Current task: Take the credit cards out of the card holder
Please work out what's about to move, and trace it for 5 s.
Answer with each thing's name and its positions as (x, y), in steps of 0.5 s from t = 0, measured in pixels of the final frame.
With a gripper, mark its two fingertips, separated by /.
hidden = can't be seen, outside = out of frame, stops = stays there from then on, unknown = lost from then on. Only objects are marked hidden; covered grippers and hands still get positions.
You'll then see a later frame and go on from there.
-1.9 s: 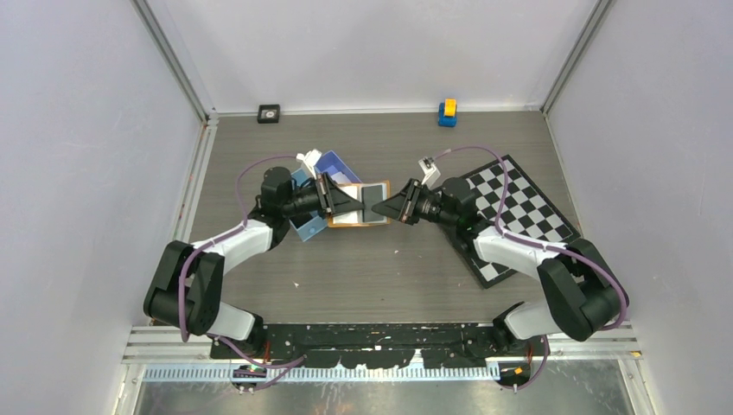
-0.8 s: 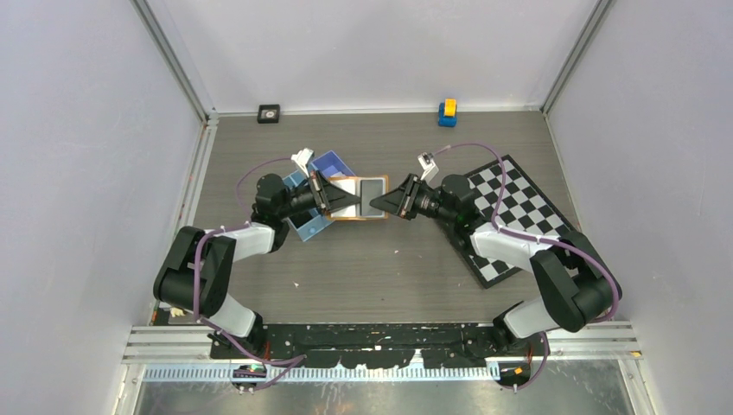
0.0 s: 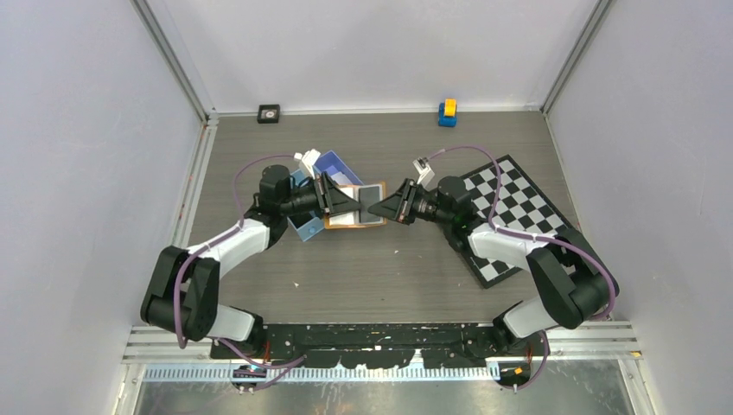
robot's left gripper: (358, 207)/(361, 205) (361, 208)/(364, 207) (358, 194)/(358, 194) (359, 192)/(359, 192) (365, 196)/(365, 196) (365, 198)/(365, 198) (364, 200)/(364, 200) (363, 200)/(363, 200) (357, 198)/(357, 198) (357, 201)/(357, 199) (360, 205)/(360, 205)

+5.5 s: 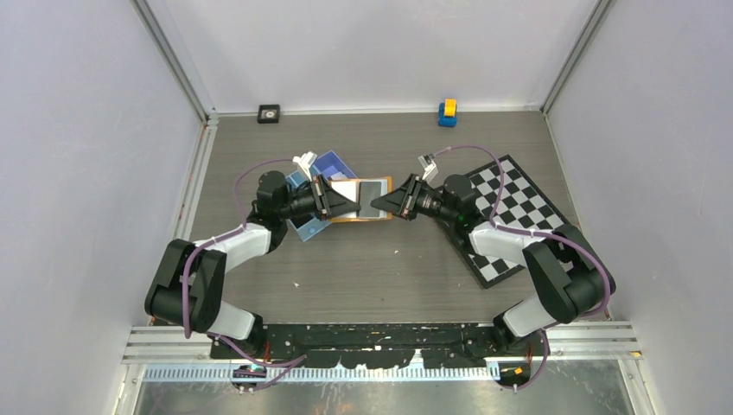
orange card holder: (361, 199) (360, 197) (361, 196) (361, 197) (364, 196) (369, 194) (373, 193) (386, 192) (399, 192) (407, 188) (409, 190)
black credit card: (370, 199) (369, 197) (369, 196) (368, 197) (364, 197) (359, 193) (352, 192) (334, 189) (315, 186) (298, 197) (293, 204)
robot's left gripper: (360, 206)/(360, 206) (360, 204)/(361, 203) (358, 202)/(358, 201) (356, 202)/(356, 202) (354, 203)/(354, 203) (350, 201)/(350, 200) (353, 203)/(354, 201) (349, 199)/(349, 199) (319, 194)/(319, 194) (294, 200)/(295, 200) (294, 208)/(294, 208)
robot's right gripper: (372, 203)/(373, 205) (371, 202)/(372, 203) (370, 200)/(372, 201) (373, 201)/(375, 202) (374, 202)/(375, 203) (379, 199)/(380, 201) (377, 199)/(379, 200) (381, 202)/(382, 204) (405, 197)/(407, 200) (416, 194)/(419, 196) (416, 195)/(419, 197)

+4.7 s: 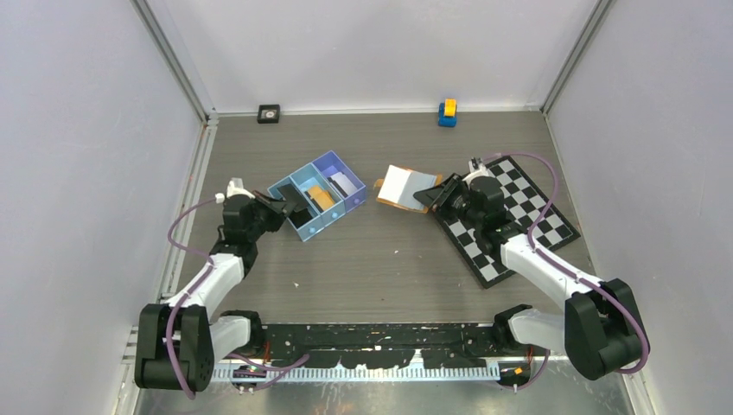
orange card holder: (409, 189) (409, 190) (407, 191) (406, 191) (392, 189) (377, 191) (362, 199) (348, 204) stops
robot's left gripper: (293, 203)/(294, 203) (295, 209)/(295, 209) (296, 211)/(297, 210) (291, 213)/(297, 204) (297, 204)/(311, 193) (336, 209)/(349, 205) (351, 209)/(359, 208) (346, 203)/(348, 203) (346, 202)/(347, 202) (347, 203)/(349, 203) (351, 206)/(352, 206)
robot's right gripper: (416, 195)/(419, 197) (416, 196)/(418, 198) (415, 196)/(417, 198) (415, 196)/(417, 198) (404, 195)/(406, 196) (386, 198)/(388, 198) (366, 213)/(367, 213) (370, 210)/(375, 210) (374, 210)/(375, 211) (372, 211)/(376, 212) (369, 215)/(371, 215)

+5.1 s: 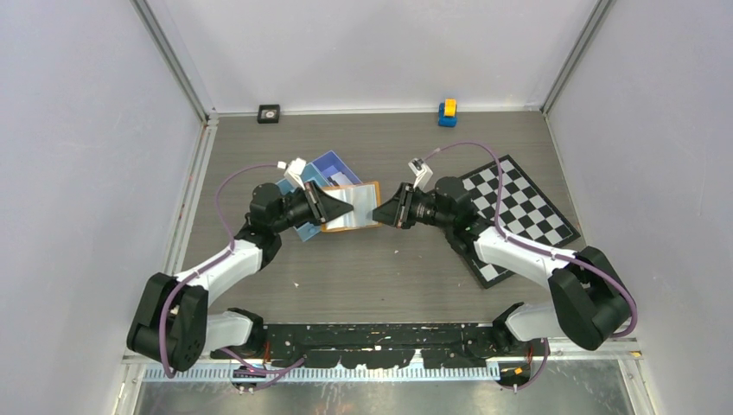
orange card holder: (350, 206) (348, 211) (348, 212) (350, 211) (352, 210) (349, 217) (349, 224) (349, 220) (354, 216) (364, 210) (368, 203)
orange credit card: hidden hidden hidden (362, 209) (365, 206) hidden hidden hidden (369, 211) (375, 207) (380, 201)
robot's left gripper: (351, 206)/(353, 206) (352, 211)/(363, 209) (351, 216)/(361, 213) (334, 207)/(342, 203) (328, 206)/(339, 197) (347, 208)/(365, 208) (345, 215)/(365, 213) (346, 211)/(366, 210) (342, 213)/(356, 210) (328, 209)/(340, 206) (321, 212)/(340, 204)
robot's right gripper: (368, 215)/(370, 215) (365, 219)/(367, 219) (360, 225)/(363, 224) (369, 217)/(372, 216) (368, 217)/(370, 217) (365, 225)/(368, 225) (364, 232)/(367, 231) (368, 223)/(371, 222) (371, 221)/(374, 221) (382, 215)/(385, 215) (388, 209)/(391, 209)

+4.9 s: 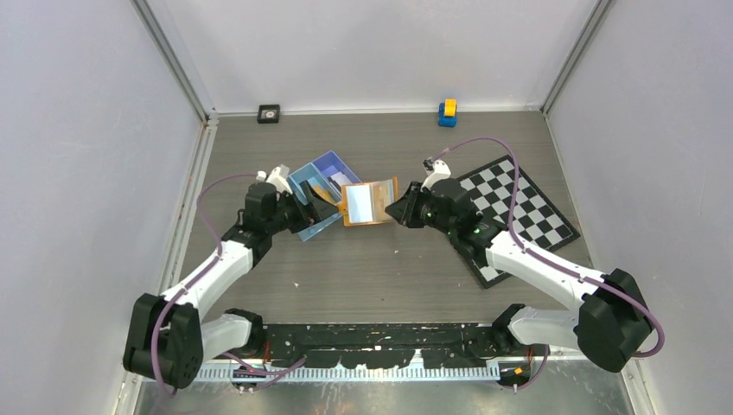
orange card holder: (370, 202) (362, 205) (358, 206) (357, 207) (366, 203) (372, 201) (364, 200) (361, 201) (358, 198) stops
orange credit card: (383, 201) (373, 203) (370, 204) (369, 205) (378, 203) (385, 200) (376, 200) (373, 200) (369, 198) stops
robot's left gripper: (317, 217)/(337, 208) (335, 210)/(348, 203) (348, 207)/(350, 206) (350, 205)/(351, 204) (326, 207)/(337, 200) (353, 207)/(355, 207) (362, 212)/(364, 211) (360, 209)/(364, 208) (358, 205)/(360, 205) stops
robot's right gripper: (388, 209)/(391, 209) (380, 211)/(383, 211) (370, 213)/(375, 213) (367, 215)/(369, 215) (380, 211)/(382, 211) (383, 211)/(385, 212) (375, 210)/(376, 210) (371, 211)/(373, 212) (367, 208)/(369, 209) stops

